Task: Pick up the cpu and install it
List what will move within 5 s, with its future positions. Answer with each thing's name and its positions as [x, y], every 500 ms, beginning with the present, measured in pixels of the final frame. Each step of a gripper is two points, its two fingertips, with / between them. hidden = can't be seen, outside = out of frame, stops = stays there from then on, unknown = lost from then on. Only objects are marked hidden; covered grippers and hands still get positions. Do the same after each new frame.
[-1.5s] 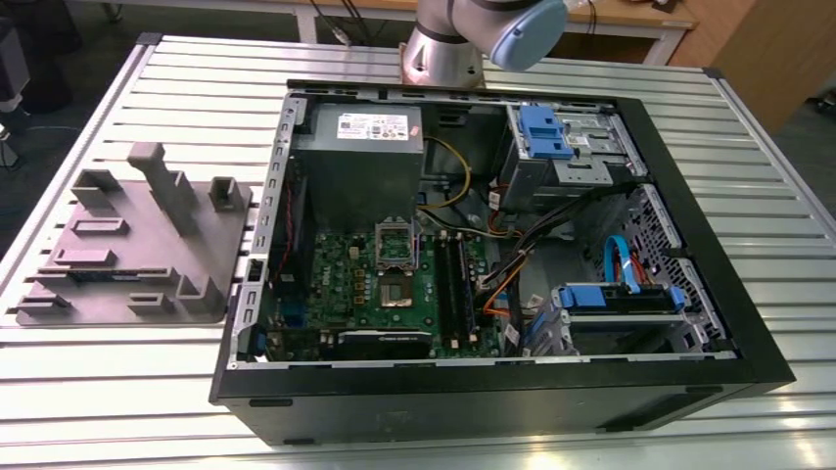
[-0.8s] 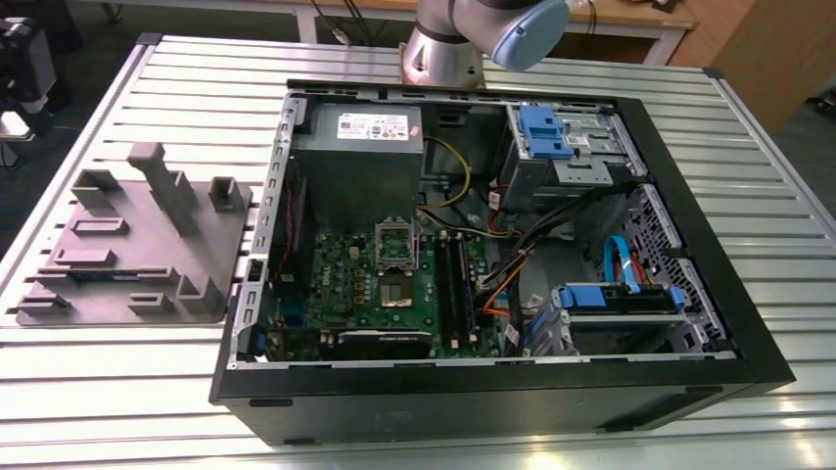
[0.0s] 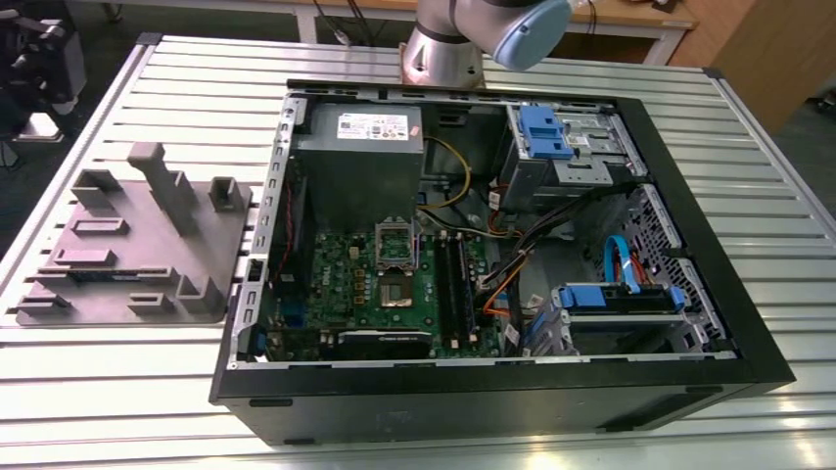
silver square CPU: [37, 127] [53, 127] [70, 127] [86, 128] [102, 128] [116, 128] [129, 129] [146, 130] [166, 131] [184, 132] [208, 133]
gripper: [78, 146]/[35, 145] [95, 146]/[53, 145] [111, 146]/[68, 146] [123, 146]/[81, 146] [135, 146]/[93, 146] [148, 146]/[106, 146] [162, 146]/[120, 146] [177, 146]/[135, 146] [194, 146]/[153, 146] [214, 147]/[173, 146] [234, 147]/[193, 147]

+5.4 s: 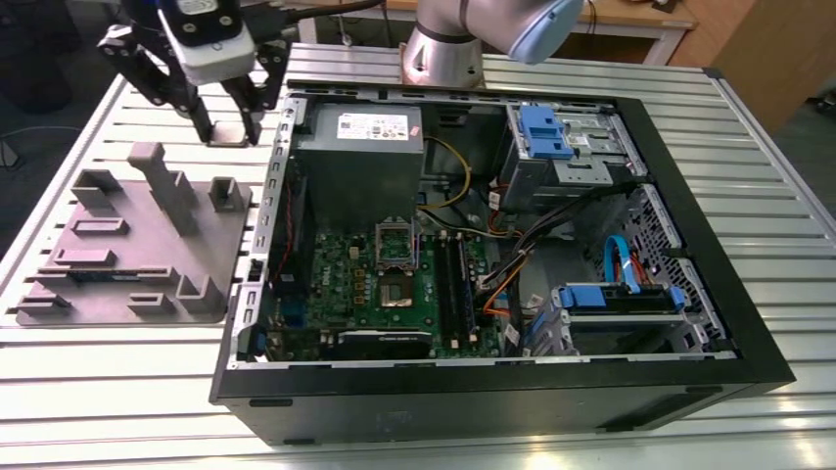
silver square CPU: [227, 133] [249, 134] [270, 135] [293, 135] [315, 135] [337, 136] [357, 137] [377, 138] [393, 139] [394, 144] [395, 149]
gripper: [251, 147]/[211, 147] [274, 148]/[234, 147] [297, 148]/[257, 148] [318, 148]/[279, 148] [341, 148]/[301, 148] [362, 149]/[323, 148] [382, 149]/[344, 148] [401, 149]/[363, 149] [417, 149]/[379, 149] stops

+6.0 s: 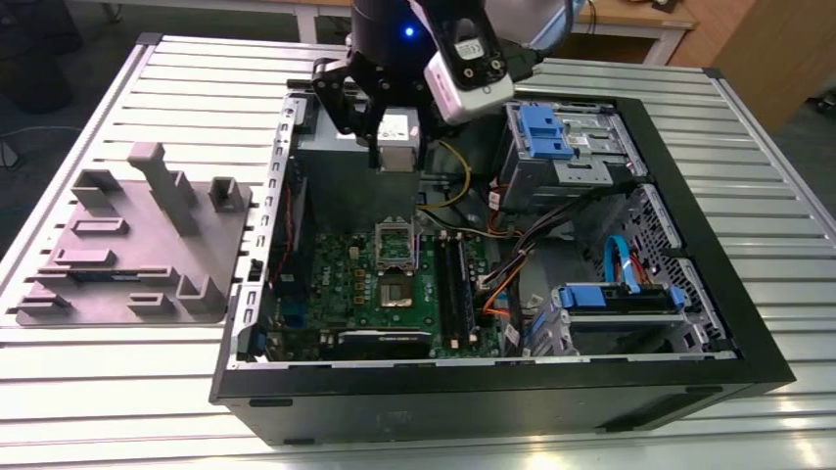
silver square CPU: [397, 158] [397, 165] [397, 171] [397, 173] [404, 174] [410, 176] [410, 179] [410, 183] [409, 188] stops
gripper: [419, 169]/[380, 168] [419, 176]/[380, 176] [420, 183]/[380, 183] [420, 184]/[380, 184] [424, 185]/[384, 184] [432, 185]/[392, 185] [432, 188]/[393, 188] [431, 194]/[393, 194] [431, 198]/[393, 198] stops

